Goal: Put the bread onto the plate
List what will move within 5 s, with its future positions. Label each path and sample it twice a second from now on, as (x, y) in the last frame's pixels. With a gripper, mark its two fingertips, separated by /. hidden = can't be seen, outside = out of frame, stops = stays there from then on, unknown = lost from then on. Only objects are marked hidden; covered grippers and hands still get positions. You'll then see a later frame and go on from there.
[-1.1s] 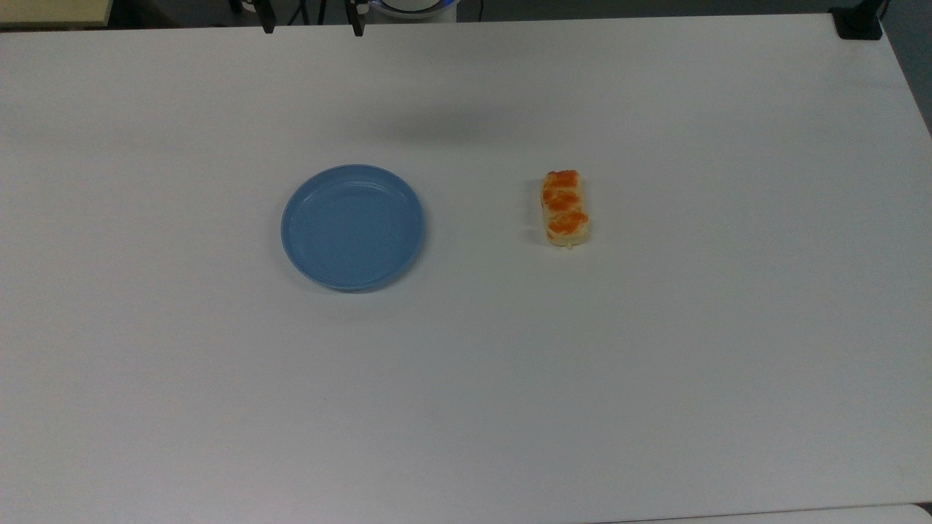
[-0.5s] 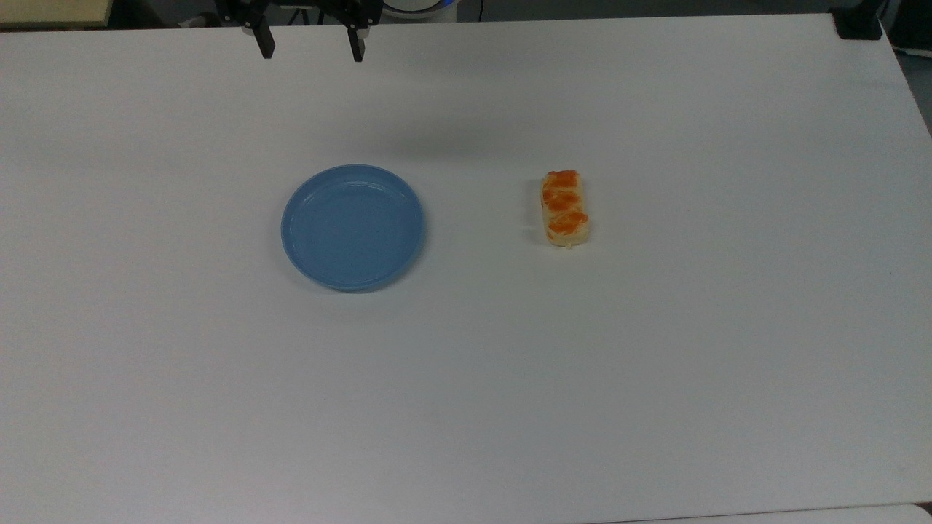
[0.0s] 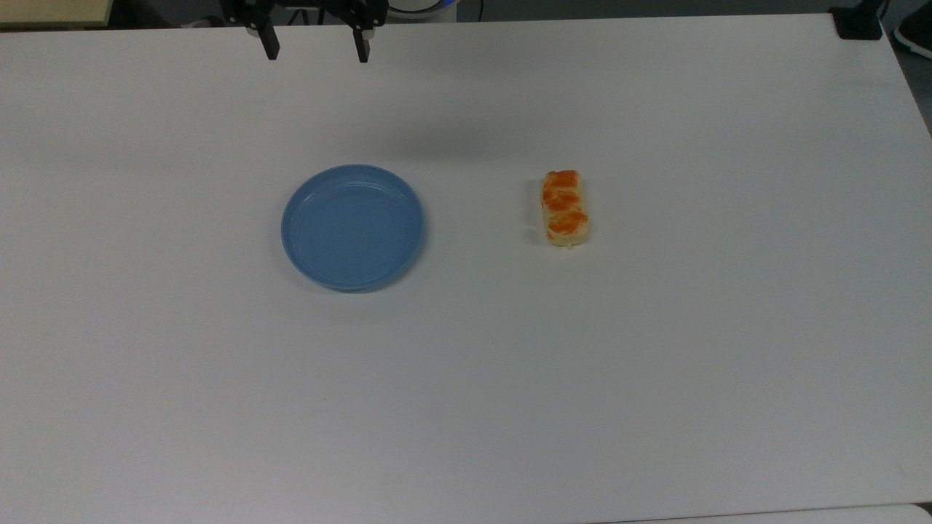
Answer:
golden bread roll: (565, 208) (565, 208) (565, 208) (565, 208) (565, 208) (563, 212) (511, 218) (378, 215) (321, 214) (333, 220) (341, 229)
black two-finger gripper: (272, 58)/(364, 61) (329, 83)/(416, 82) (420, 140)/(497, 128) (493, 186)/(564, 173) (524, 204)/(591, 198) (530, 215)/(583, 211) (492, 217)/(528, 213) (358, 212)/(395, 212) (301, 211)/(338, 212) (313, 221)/(350, 221) (315, 229)/(363, 230)

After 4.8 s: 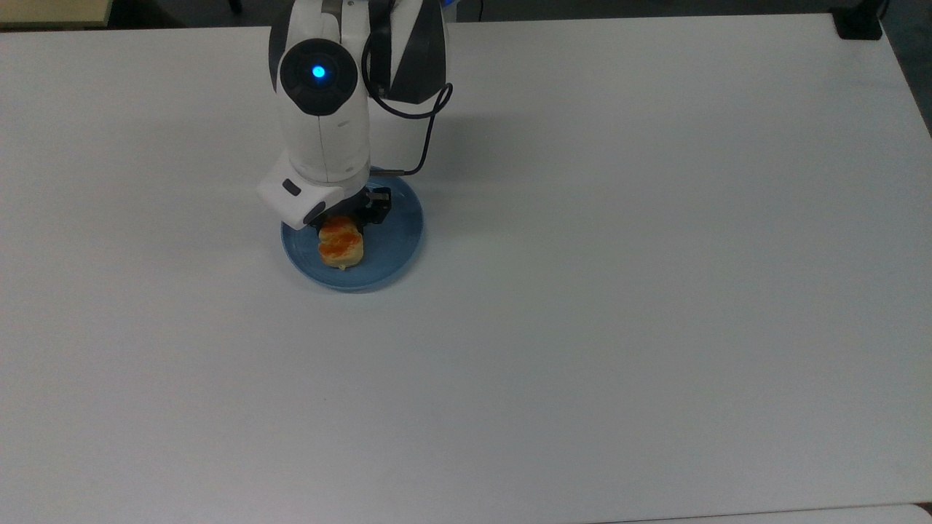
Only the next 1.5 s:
black two-finger gripper: (320, 230)/(360, 230) (305, 227)/(371, 229) (270, 116)/(350, 131) outside

